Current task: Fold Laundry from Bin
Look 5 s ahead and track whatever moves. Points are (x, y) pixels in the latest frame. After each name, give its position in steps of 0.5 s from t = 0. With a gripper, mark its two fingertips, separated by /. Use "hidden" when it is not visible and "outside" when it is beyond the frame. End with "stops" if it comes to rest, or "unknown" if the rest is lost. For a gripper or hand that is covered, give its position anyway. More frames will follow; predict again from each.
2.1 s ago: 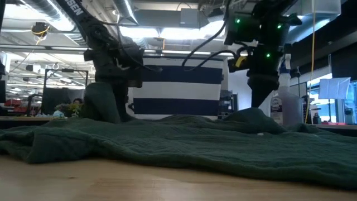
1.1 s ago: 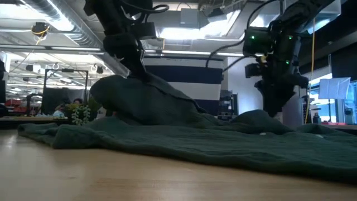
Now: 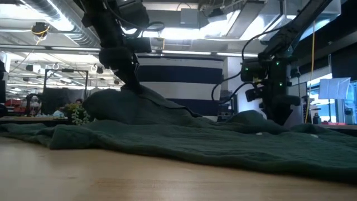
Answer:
dark green garment: (191, 135) (191, 135) (191, 136) (193, 137) (194, 138) (202, 135) (211, 132) (220, 128) (221, 129) (221, 131) (218, 133)
robot's left gripper: (139, 92)/(139, 92) (139, 92)/(139, 92) (138, 93)/(138, 93) (131, 96)/(131, 96) (125, 100)/(127, 97) (126, 113)/(128, 110) (141, 105)/(141, 105) (156, 91)/(156, 91) (164, 84)/(164, 84) (161, 86)/(161, 86) (158, 90)/(158, 90)
robot's right gripper: (276, 133)/(272, 132) (266, 122)/(266, 122) (275, 112)/(275, 112) (272, 102)/(272, 102) (272, 102)/(272, 102) (272, 102)/(272, 102) (274, 94)/(274, 94) (278, 80)/(278, 80) (277, 76)/(277, 76) (293, 110)/(293, 110) (298, 116)/(294, 116)

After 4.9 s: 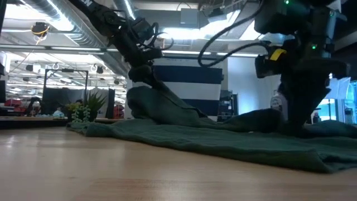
robot's left gripper: (160, 88)/(160, 88) (156, 93)/(156, 93) (160, 92)/(160, 92) (153, 98)/(151, 100) (145, 103)/(139, 105) (141, 105)/(135, 107) (145, 102)/(140, 105) (161, 95)/(159, 95) (173, 108)/(173, 109) (173, 110)/(175, 112) (164, 118)/(166, 119)
robot's right gripper: (294, 122)/(292, 122) (307, 101)/(302, 100) (296, 122)/(296, 120) (303, 133)/(303, 133) (303, 134)/(303, 133) (303, 134)/(303, 133) (303, 134)/(303, 133) (304, 134)/(304, 134) (297, 132)/(297, 132) (294, 131)/(294, 131) (293, 131)/(293, 130)

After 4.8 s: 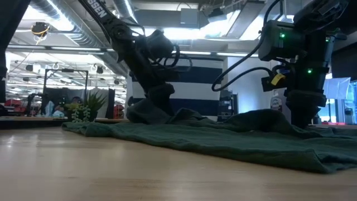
dark green garment: (216, 135) (216, 135) (212, 136) (204, 135) stops
robot's left gripper: (169, 113)/(171, 114) (168, 118)/(168, 118) (129, 131)/(129, 131) (148, 95)/(148, 95) (172, 100)/(174, 102) (168, 112)/(170, 116) (166, 113)/(166, 113) (143, 107)/(143, 107) (140, 95)/(135, 96) (112, 96)/(111, 96) (105, 111)/(107, 110)

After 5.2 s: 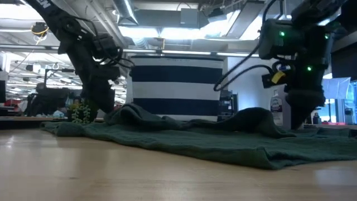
dark green garment: (201, 136) (201, 136) (201, 136) (202, 135) (205, 135) (208, 135) (206, 135) (196, 135) (186, 136) stops
robot's left gripper: (108, 113)/(111, 111) (108, 114)/(110, 113) (105, 98)/(105, 98) (70, 120)/(70, 120) (60, 120)/(60, 119) (97, 107)/(97, 107) (80, 131)/(80, 131) (52, 132)/(52, 132) (55, 108)/(55, 108) (76, 97)/(76, 98) (80, 98)/(72, 102)
robot's right gripper: (292, 123)/(292, 123) (241, 95)/(241, 95) (224, 115)/(224, 115) (255, 132)/(255, 132) (323, 133)/(323, 133) (324, 129)/(324, 129) (269, 120)/(269, 120) (320, 128)/(320, 128) (323, 115)/(323, 115) (293, 115)/(293, 115) (284, 113)/(284, 113)

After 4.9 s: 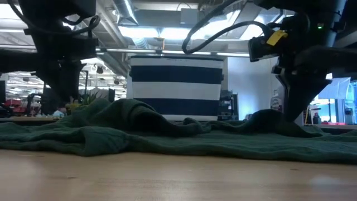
robot's left gripper: (74, 99)/(68, 101) (83, 109)/(72, 113) (95, 107)/(86, 112) (100, 101)/(94, 107) (105, 82)/(102, 87) (99, 91)/(89, 94) (101, 103)/(92, 107) (108, 104)/(107, 104) (107, 99)/(107, 99) (107, 96)/(106, 99) (130, 95)/(129, 98)
robot's right gripper: (285, 114)/(285, 114) (295, 125)/(295, 125) (313, 140)/(313, 140) (322, 141)/(322, 141) (327, 142)/(327, 142) (328, 142)/(328, 142) (327, 142)/(327, 142) (327, 142)/(327, 142) (327, 142)/(327, 142) (328, 142)/(328, 142) (329, 138)/(329, 138)

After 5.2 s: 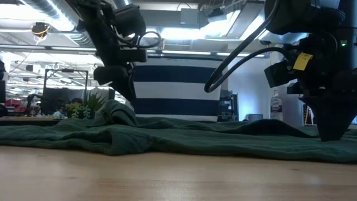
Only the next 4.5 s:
robot's left gripper: (135, 99)/(133, 101) (126, 125)/(123, 128) (125, 126)/(122, 129) (128, 119)/(125, 123) (115, 119)/(112, 122) (122, 95)/(120, 98) (102, 83)/(96, 83) (22, 104)/outside (40, 136)/outside (55, 135)/(35, 143)
robot's right gripper: (328, 138)/(328, 138) (324, 128)/(324, 128) (290, 95)/(290, 95) (267, 113)/(267, 113) (303, 135)/(303, 135) (295, 121)/(295, 121) (281, 101)/(281, 101) (295, 79)/(295, 79) stops

